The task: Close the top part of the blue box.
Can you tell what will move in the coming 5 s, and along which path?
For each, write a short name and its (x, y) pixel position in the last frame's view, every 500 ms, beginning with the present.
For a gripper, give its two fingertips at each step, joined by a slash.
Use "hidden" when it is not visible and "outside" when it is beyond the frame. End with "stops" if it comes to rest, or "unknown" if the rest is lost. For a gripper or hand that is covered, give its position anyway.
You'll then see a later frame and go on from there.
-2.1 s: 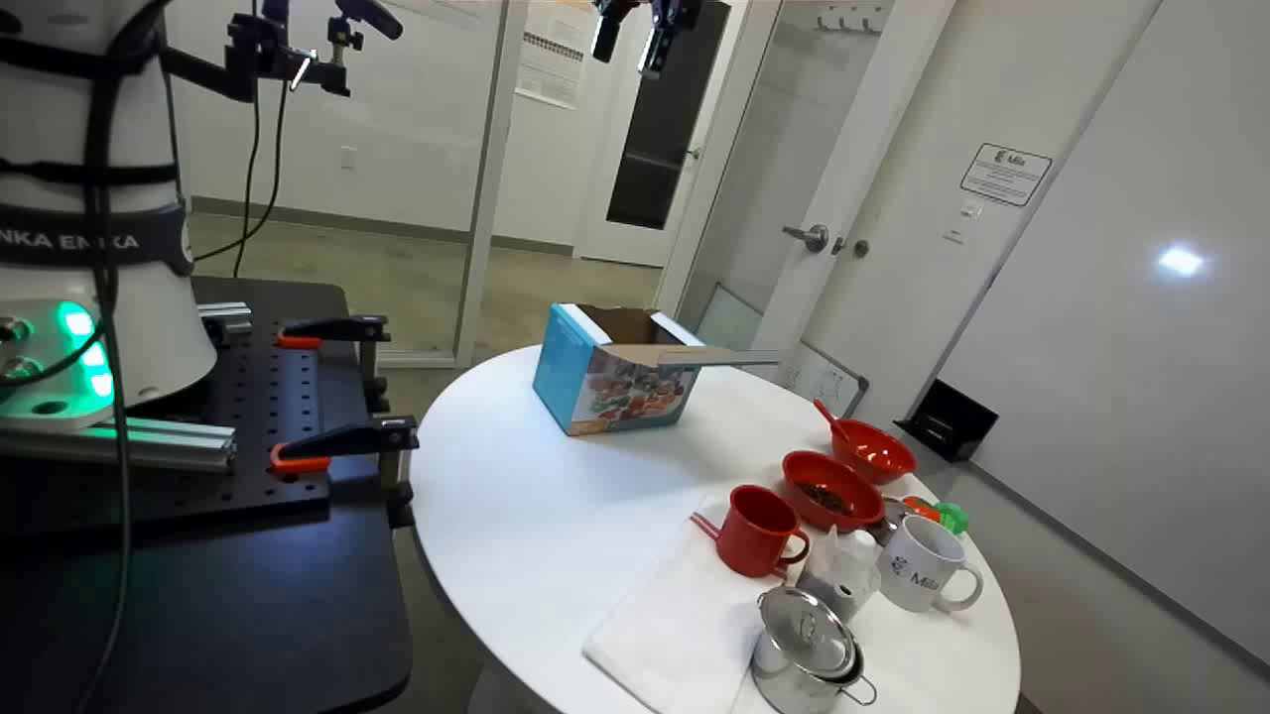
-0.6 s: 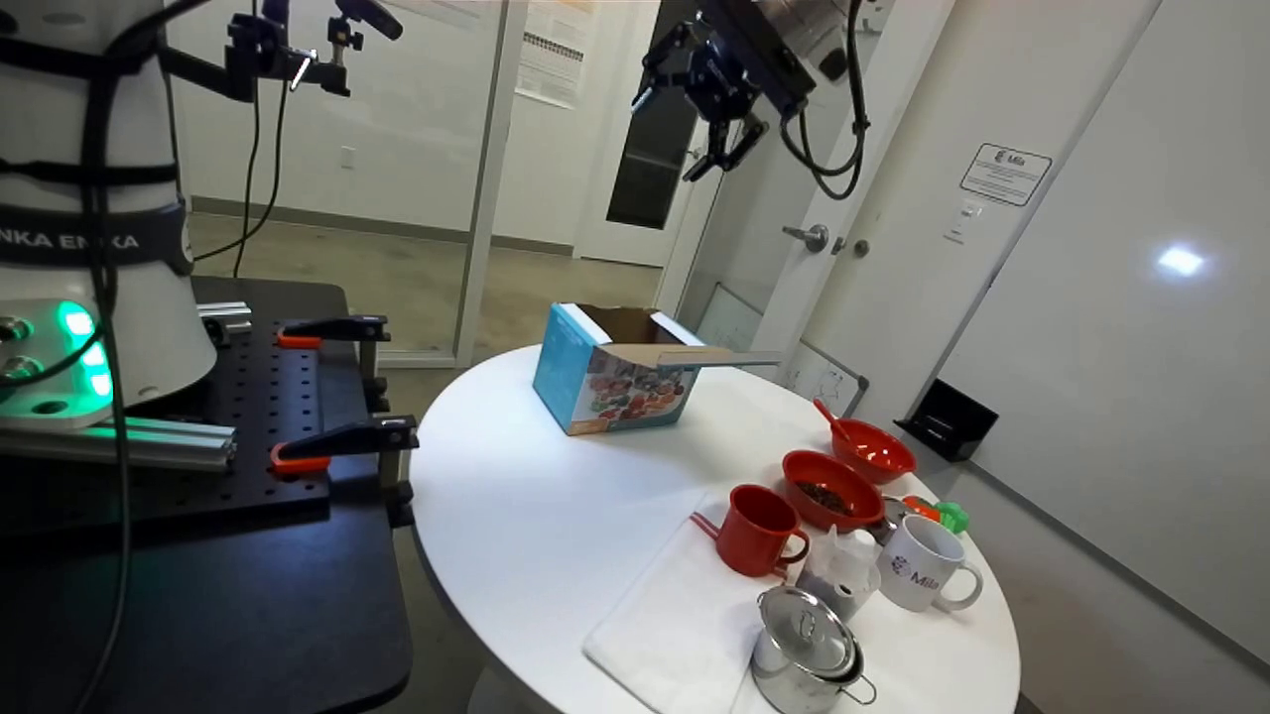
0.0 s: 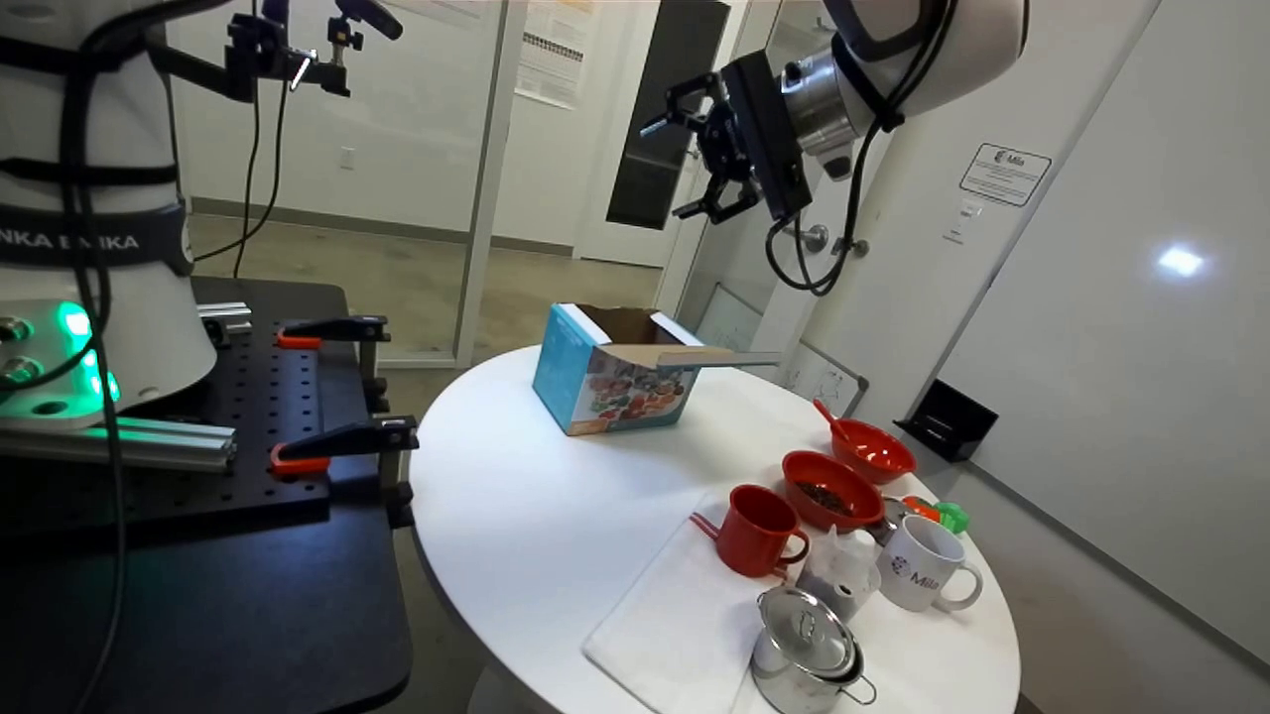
blue cardboard box lid: (685, 355) (685, 355) (685, 355) (685, 355) (685, 355) (685, 355) (685, 355) (685, 355) (684, 348) (681, 329) (675, 307)
gripper: (672, 215)/(643, 143) (640, 213)/(619, 139) (650, 234)/(631, 161) (723, 268)/(698, 202) (727, 299)/(708, 230) (726, 344)/(713, 277) (729, 367)/(718, 302) (717, 378)/(711, 313) (704, 374)/(700, 312) (702, 339)/(699, 277) (705, 282)/(698, 221)

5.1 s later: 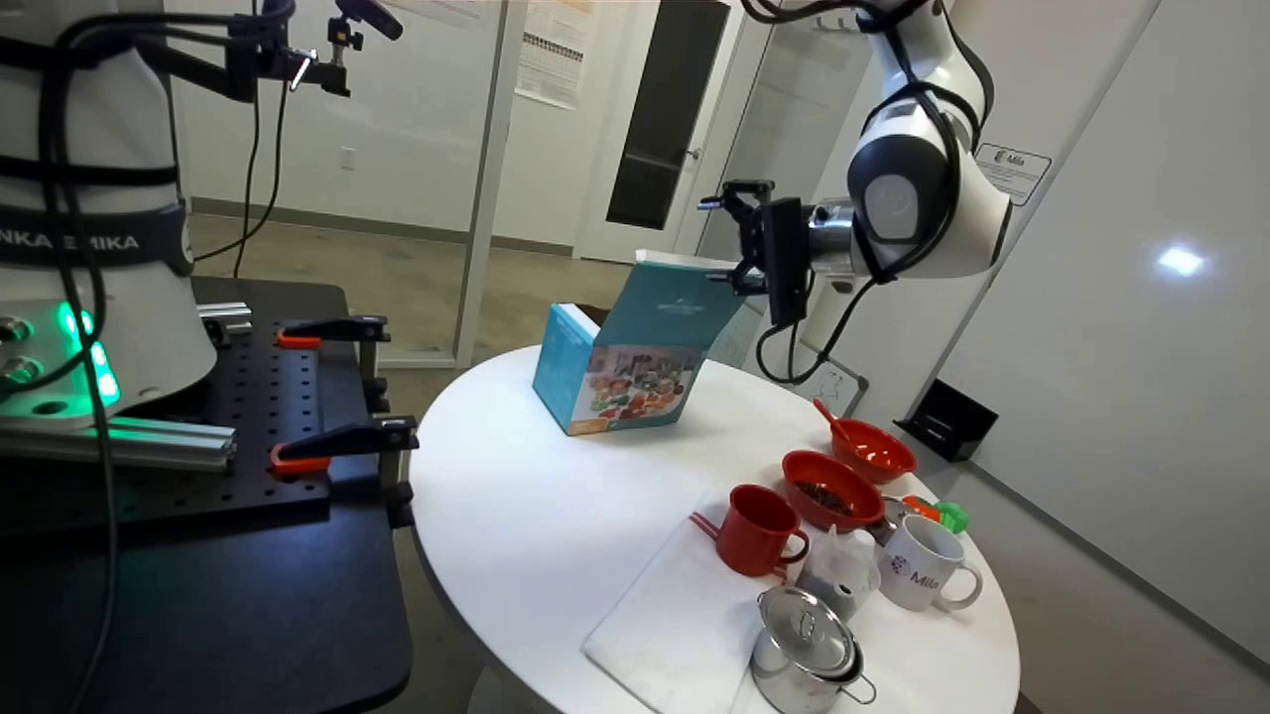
blue cardboard box lid: (675, 303) (665, 296) (652, 303) (638, 311) (637, 311) (637, 311) (637, 311) (637, 311) (636, 314) (633, 320) (631, 323)
gripper: (704, 275)/(696, 213) (669, 248)/(660, 187) (630, 238)/(623, 179) (608, 236)/(599, 180) (632, 249)/(616, 197) (654, 256)/(630, 208) (639, 286)/(613, 243) (642, 295)/(615, 255) (648, 306)/(621, 268) (632, 310)/(606, 271) (625, 310)/(600, 271)

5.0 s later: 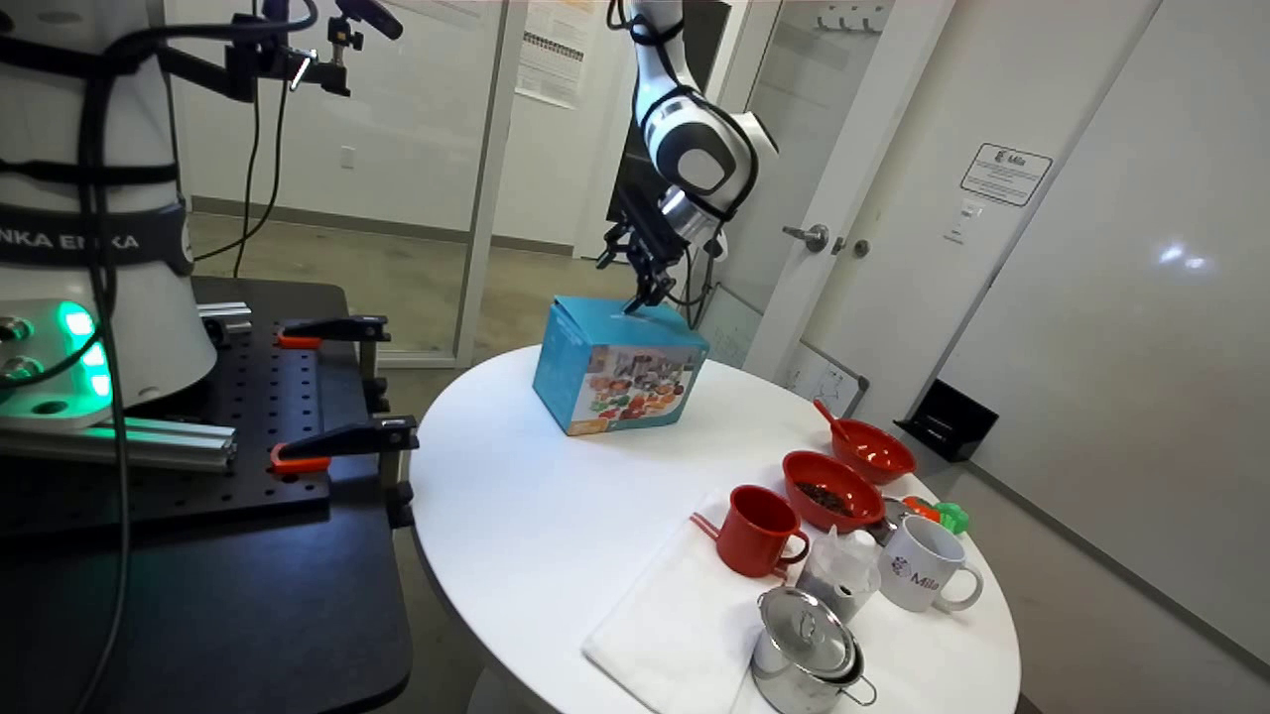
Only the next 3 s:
gripper: (625, 310)/(600, 271) (612, 327)/(589, 287) (612, 325)/(589, 285) (613, 323)/(590, 283) (630, 291)/(607, 255) (658, 267)/(639, 241) (665, 262)/(647, 238)

